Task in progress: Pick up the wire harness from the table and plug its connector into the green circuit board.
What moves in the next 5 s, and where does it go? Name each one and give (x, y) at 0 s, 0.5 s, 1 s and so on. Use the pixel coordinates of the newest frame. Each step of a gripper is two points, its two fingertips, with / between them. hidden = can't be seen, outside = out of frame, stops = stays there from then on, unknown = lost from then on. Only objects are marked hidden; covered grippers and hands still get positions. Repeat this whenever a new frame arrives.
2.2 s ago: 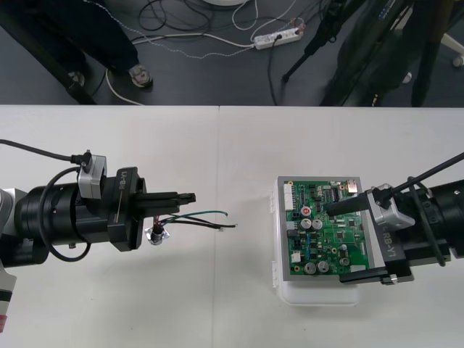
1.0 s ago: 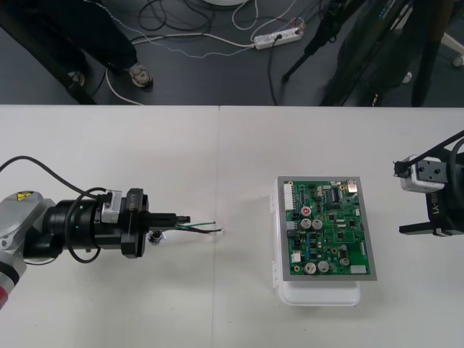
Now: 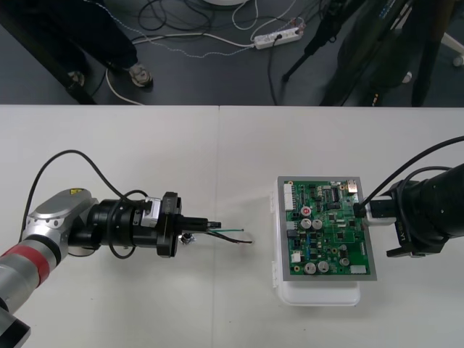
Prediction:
wire harness with metal button: (212, 233) (223, 230) (234, 229) (243, 230) (248, 233) (251, 236) (252, 235) (253, 235) (253, 236) (256, 237) (257, 237)
robot's left gripper: (206, 230)/(206, 229) (215, 223)/(215, 221) (230, 230)/(231, 228) (245, 227)/(245, 226) (253, 234)/(253, 232) (258, 241)/(258, 239) (261, 237)/(261, 236) (262, 238)/(262, 236) (264, 238)/(264, 236) (269, 240)/(269, 238) (270, 240)/(270, 238)
robot's right gripper: (394, 252)/(383, 205) (384, 249)/(376, 203) (382, 251)/(371, 206) (377, 248)/(366, 203) (377, 251)/(367, 206) (379, 258)/(369, 213) (380, 256)/(371, 210) (380, 257)/(371, 212) (375, 256)/(367, 211) (373, 255)/(366, 209) (371, 256)/(363, 211)

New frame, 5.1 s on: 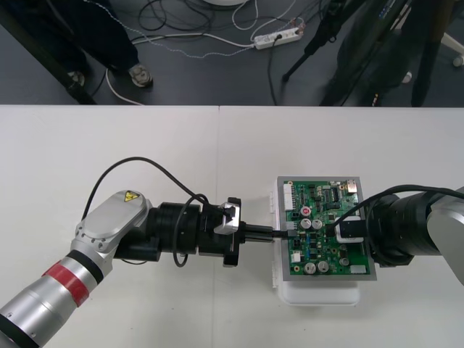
robot's left gripper: (270, 240)/(270, 238) (270, 240)/(270, 238) (271, 240)/(271, 238) (271, 240)/(272, 238) (271, 239)/(272, 238) (274, 238)/(274, 237) (275, 239)/(275, 237) (276, 239)/(276, 237) (278, 239)/(278, 237) (278, 239)/(278, 237) (279, 247)/(279, 228)

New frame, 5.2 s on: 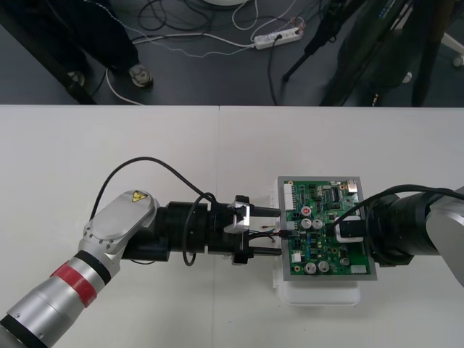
robot's left gripper: (279, 254)/(279, 221) (279, 254)/(279, 220) (260, 245)/(260, 212) (226, 214)/(224, 183) (189, 193)/(187, 161) (169, 166)/(166, 135) (140, 156)/(139, 121) (131, 150)/(132, 114) (117, 151)/(123, 115) (112, 153)/(119, 116) (110, 157)/(118, 120)
robot's right gripper: (371, 256)/(364, 211) (371, 256)/(364, 211) (371, 256)/(364, 211) (372, 256)/(364, 211) (394, 257)/(385, 210) (405, 231)/(402, 181) (387, 239)/(379, 181) (381, 237)/(371, 171) (362, 230)/(357, 162) (359, 222)/(357, 154) (361, 219)/(358, 151)

